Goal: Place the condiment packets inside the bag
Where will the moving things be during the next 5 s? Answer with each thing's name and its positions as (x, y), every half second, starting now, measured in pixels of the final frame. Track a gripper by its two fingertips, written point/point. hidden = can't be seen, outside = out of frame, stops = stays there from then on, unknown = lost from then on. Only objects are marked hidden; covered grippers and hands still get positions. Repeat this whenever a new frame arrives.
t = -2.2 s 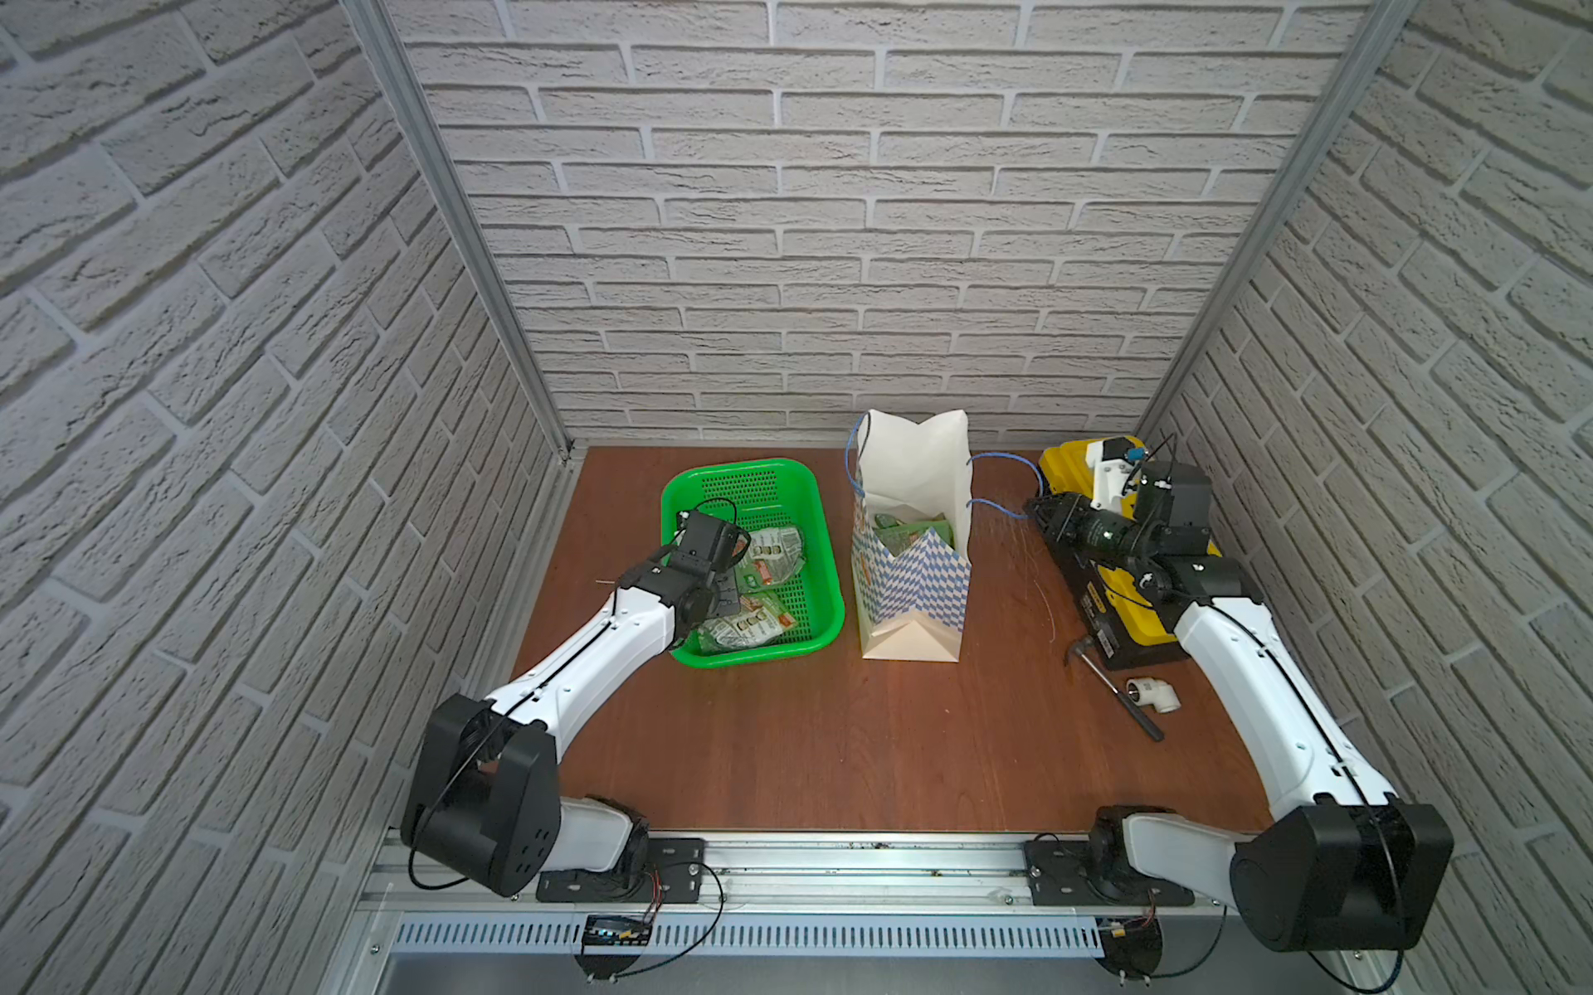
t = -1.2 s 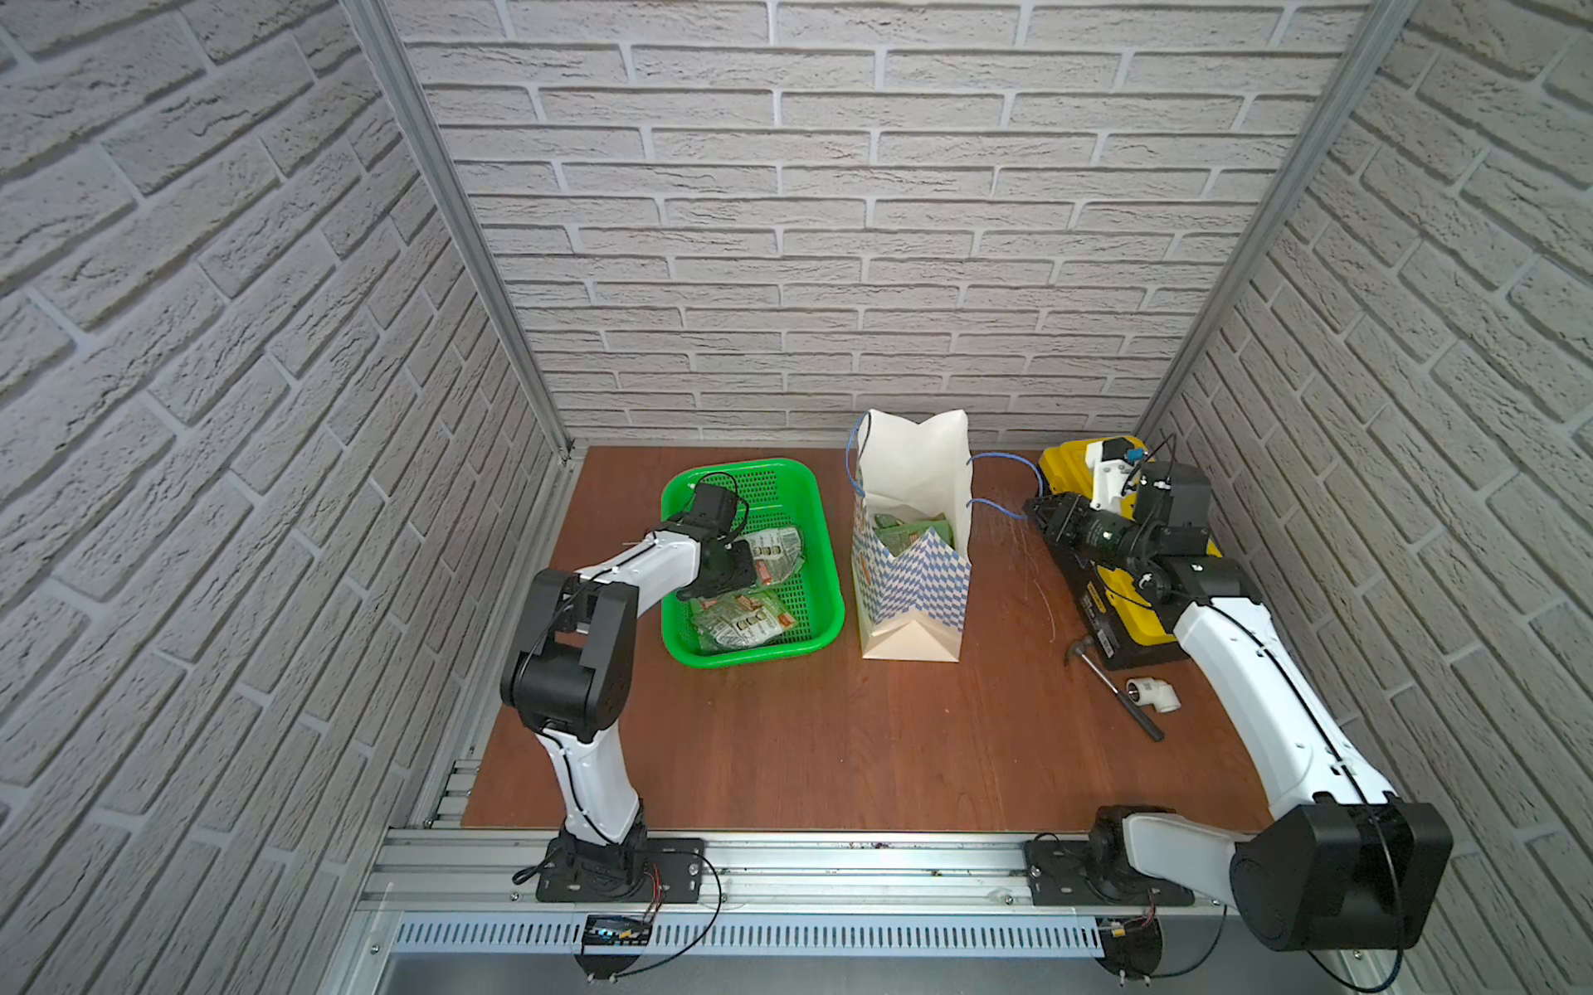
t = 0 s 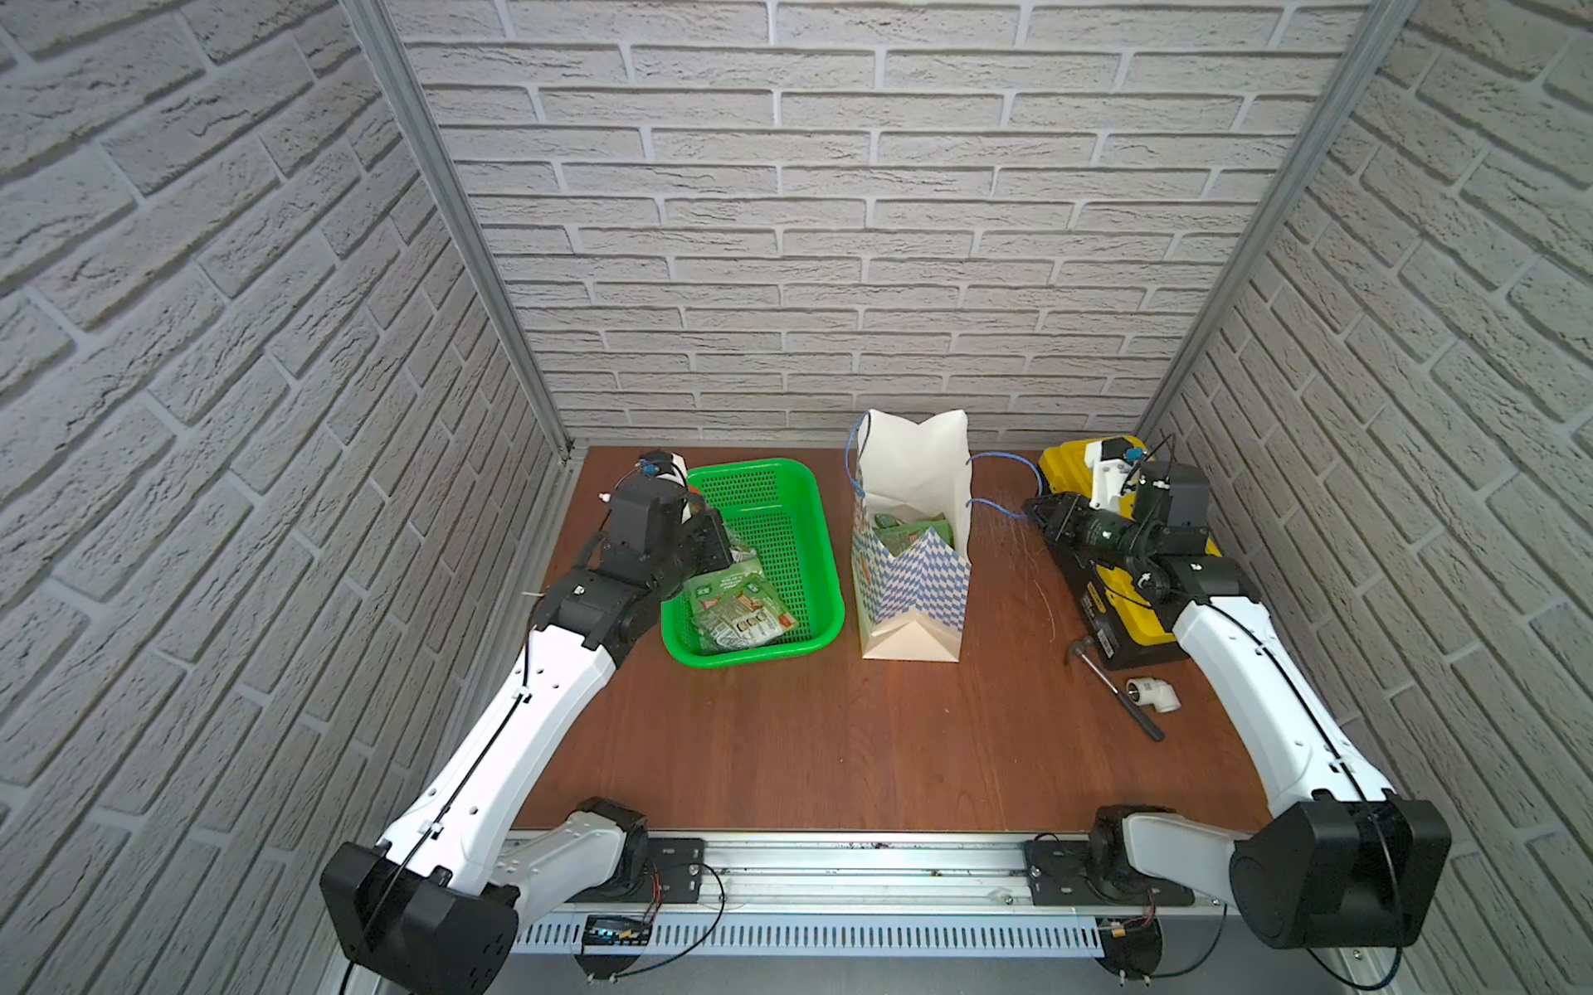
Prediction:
orange-topped condiment packet: (712, 510) (769, 463) (896, 443) (936, 455) (913, 480) (891, 504) (879, 517) stops
left gripper: (712, 522)/(719, 535) (762, 483)/(767, 493) (889, 448)/(891, 460) (938, 448)/(938, 465) (868, 500)/(869, 528) (797, 552)/(799, 591) (756, 583)/(758, 623) (780, 573)/(781, 610) (799, 569)/(796, 604) (798, 581)/(789, 613) (759, 590)/(755, 622)
right gripper: (1028, 505)/(1028, 515) (1028, 505)/(1028, 515) (1031, 507)/(1031, 517) (1031, 507)/(1031, 517) (1033, 510)/(1033, 520) (1036, 513)/(1036, 523) (1036, 510)/(1038, 523) (1034, 512)/(1049, 546) (1038, 529)/(1059, 580) (1043, 545)/(1060, 597) (1043, 545)/(1060, 597)

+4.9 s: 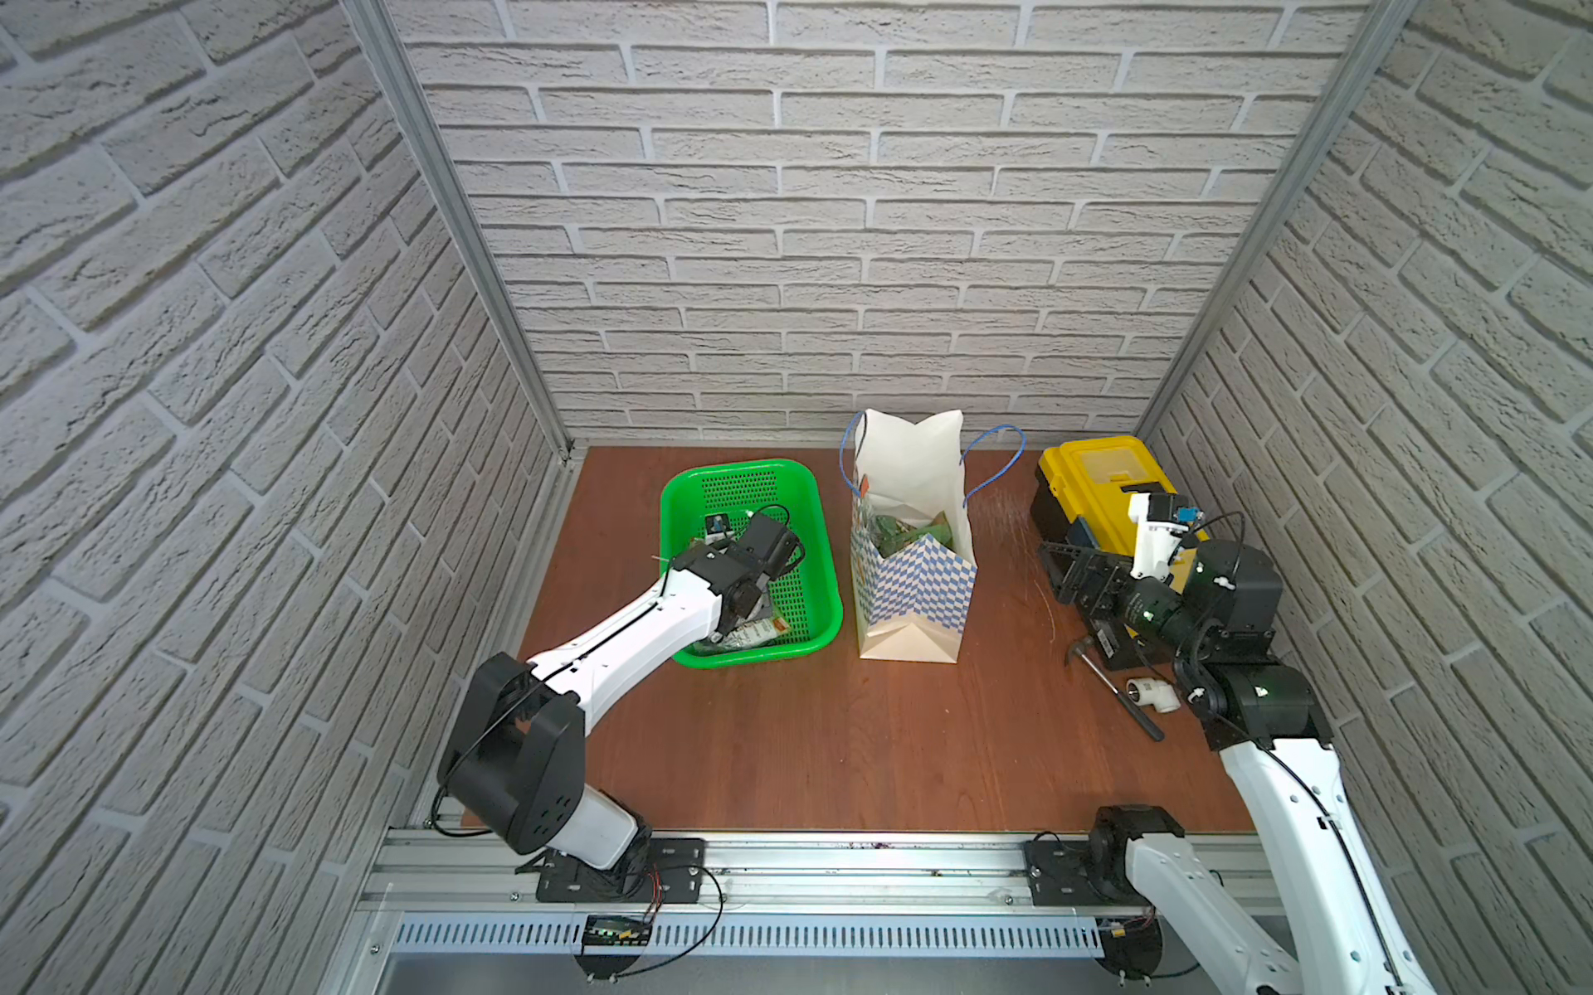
green condiment packet: (739, 614) (739, 612) (752, 604) (753, 590) (749, 570) (753, 553) (770, 517) (835, 474) (895, 487) hidden (908, 532)
left gripper: (759, 587)/(757, 619) (754, 607)/(744, 637) (751, 613)/(744, 627) (744, 604)/(739, 616) (731, 588)/(729, 601) (727, 576)/(727, 588) (739, 545)/(741, 557) (810, 500)/(812, 513) (896, 482)/(897, 497) (931, 490)/(927, 520) (815, 539)/(815, 592)

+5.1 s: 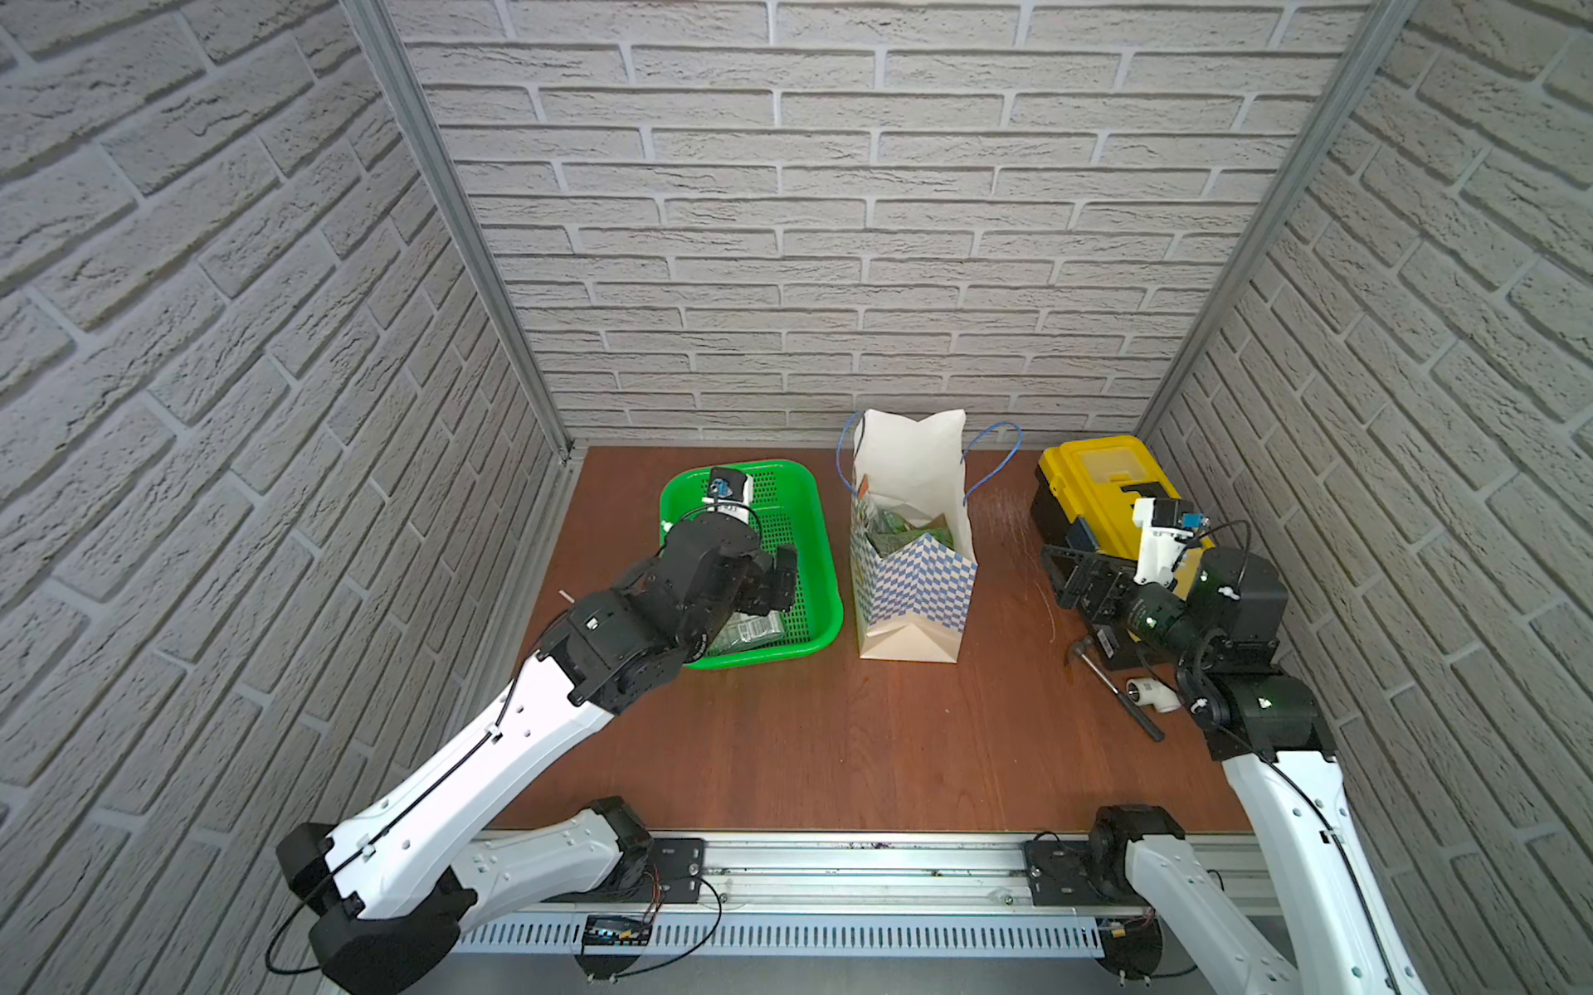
green and white condiment packet: (742, 604) (742, 604) (742, 604) (751, 603) (768, 600) (777, 593) (785, 582) stops
left gripper: (787, 550)/(787, 607) (739, 585)/(742, 632) (757, 570)/(759, 609) (774, 566)/(777, 600) (781, 563)/(788, 594) (775, 563)/(784, 595) (770, 579)/(778, 607) (760, 579)/(765, 609) (762, 562)/(767, 592) (765, 553)/(770, 582) (758, 552)/(763, 579)
right gripper: (1045, 547)/(1063, 604) (1038, 547)/(1060, 602) (1011, 532)/(1035, 587) (1007, 537)/(1034, 594) (1005, 536)/(1031, 592) (995, 528)/(1020, 581) (975, 523)/(1000, 574) (981, 544)/(1003, 595) (987, 556)/(1008, 609) (996, 555)/(1017, 613) (997, 555)/(1020, 615)

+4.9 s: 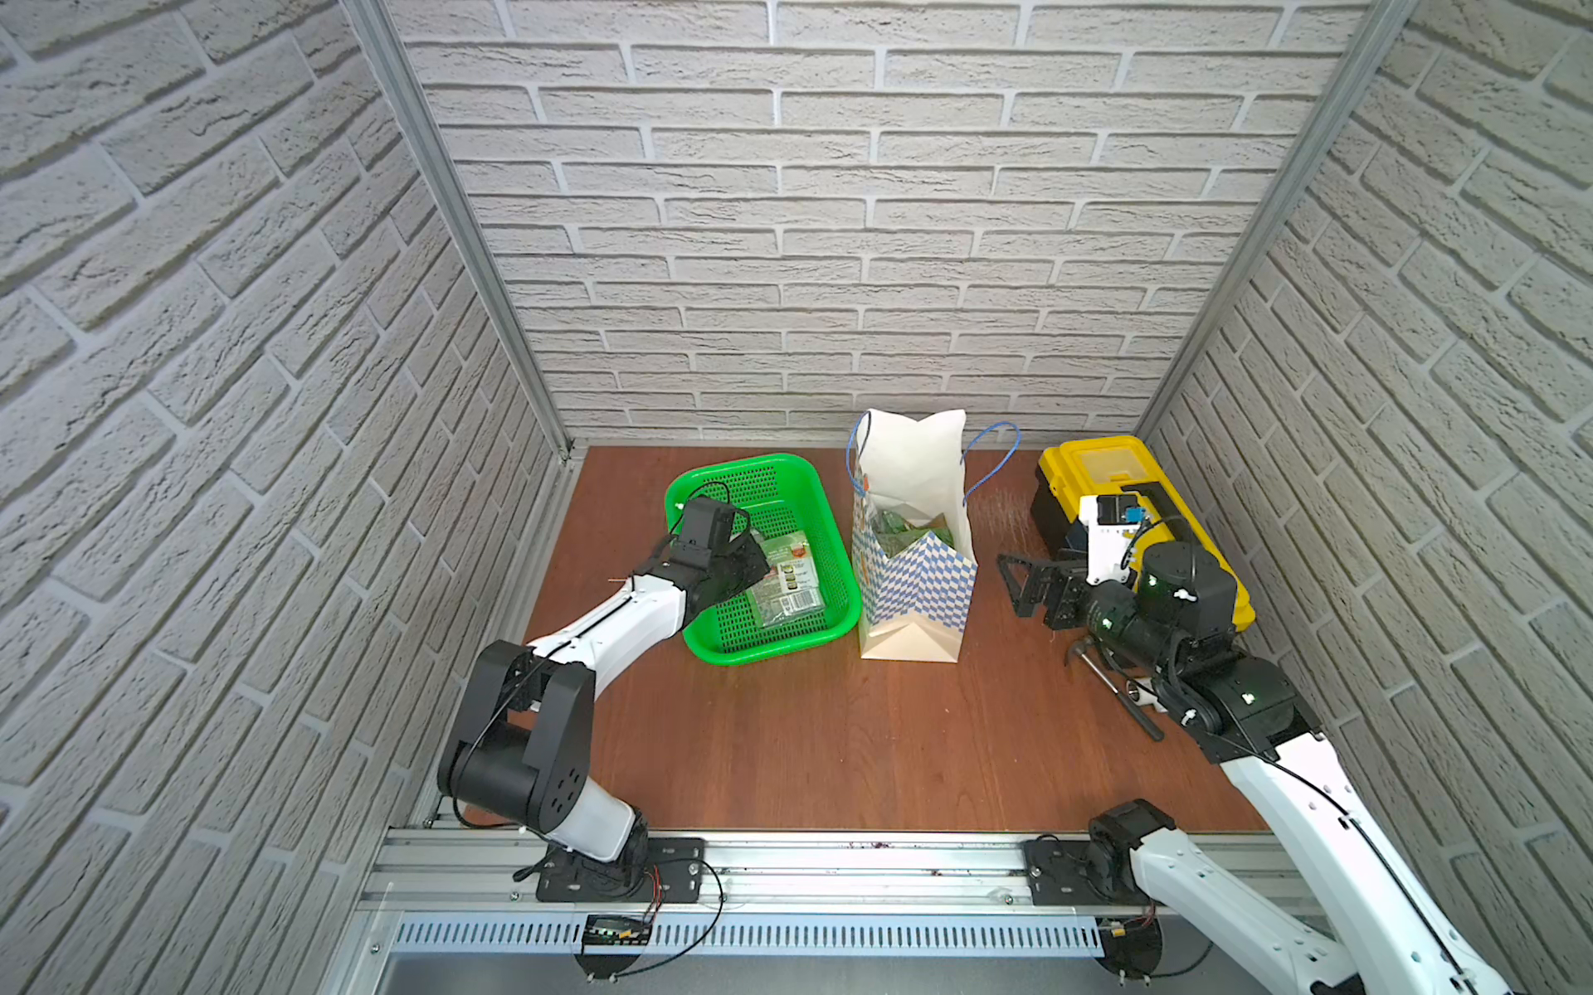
green and white condiment packet: (784, 577) (786, 577) (799, 562) (802, 557) (796, 548) (800, 513) (846, 482) (903, 457) (942, 449) (914, 504) (906, 510)
left gripper: (757, 550)/(762, 577) (765, 562)/(770, 585) (776, 552)/(779, 567) (777, 551)/(780, 562) (773, 543)/(775, 554) (784, 509)/(783, 522) (829, 479)/(826, 492) (889, 455)/(887, 468) (941, 438)/(939, 461) (910, 467)/(904, 519) (779, 545)/(783, 593)

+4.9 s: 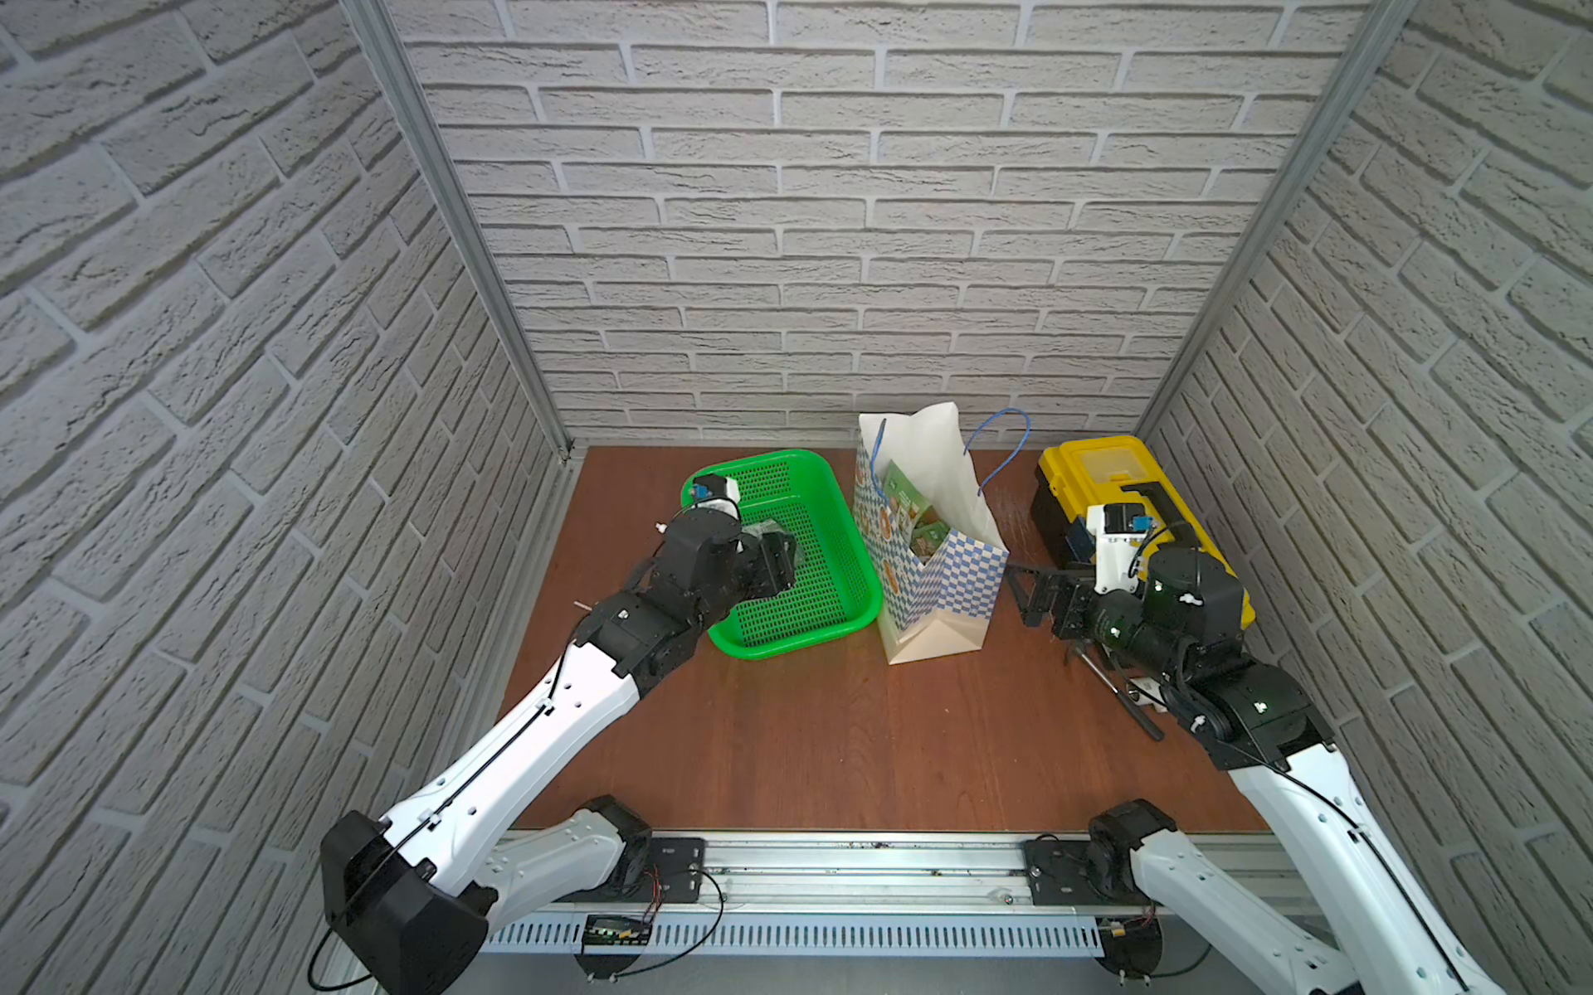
orange-topped condiment packet: (757, 550) (757, 550) (756, 550) (751, 552) (749, 552) (749, 552) (752, 551) (758, 548) (745, 545) (725, 521) (742, 472)
left gripper: (787, 535)/(789, 585) (749, 584)/(758, 626) (728, 579)/(739, 613) (695, 586)/(702, 616) (709, 560)/(715, 590) (736, 540)/(742, 569) (741, 541)/(743, 563) (741, 542)/(741, 558) (739, 531)/(741, 544) (734, 517)/(738, 529) (749, 479)/(751, 493)
right gripper: (1006, 565)/(1028, 624) (1000, 557)/(1024, 615) (998, 555)/(1023, 612) (996, 557)/(1021, 614) (996, 557)/(1020, 614) (991, 542)/(1018, 597) (979, 514)/(1004, 560) (975, 498)/(998, 538) (984, 499)/(1011, 544) (994, 498)/(1022, 549) (1006, 512)/(1031, 567)

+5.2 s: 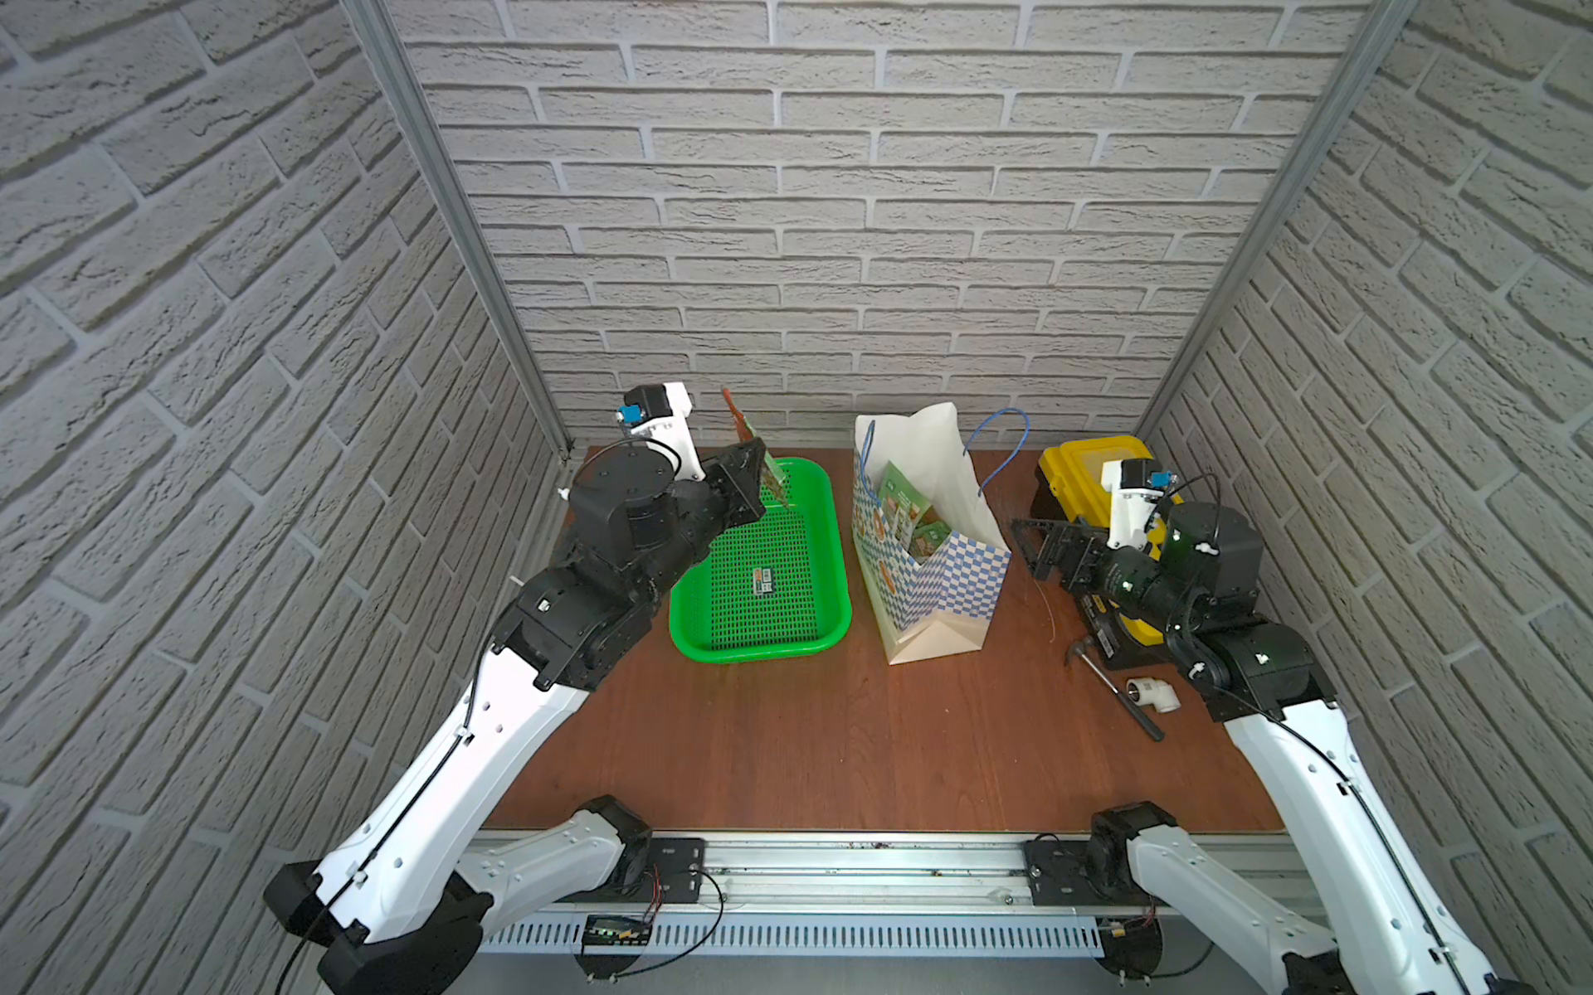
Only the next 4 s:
orange-topped condiment packet: (754, 450) (865, 407) (944, 400) (912, 499) (904, 523) stops
left gripper: (759, 455)/(759, 470) (877, 405)/(877, 420) (958, 398)/(958, 414) (950, 439)/(947, 467) (903, 485)/(895, 539) (822, 544)/(815, 608) (682, 577)/(687, 624) (640, 595)/(647, 634) (682, 590)/(682, 624)
right gripper: (1011, 520)/(1035, 577) (1031, 548)/(1051, 606) (1038, 565)/(1055, 623) (1038, 572)/(1055, 632) (1057, 588)/(1072, 649) (1084, 613)/(1094, 676) (1035, 624)/(1033, 669) (1026, 609)/(1020, 649) (1013, 592)/(1011, 627)

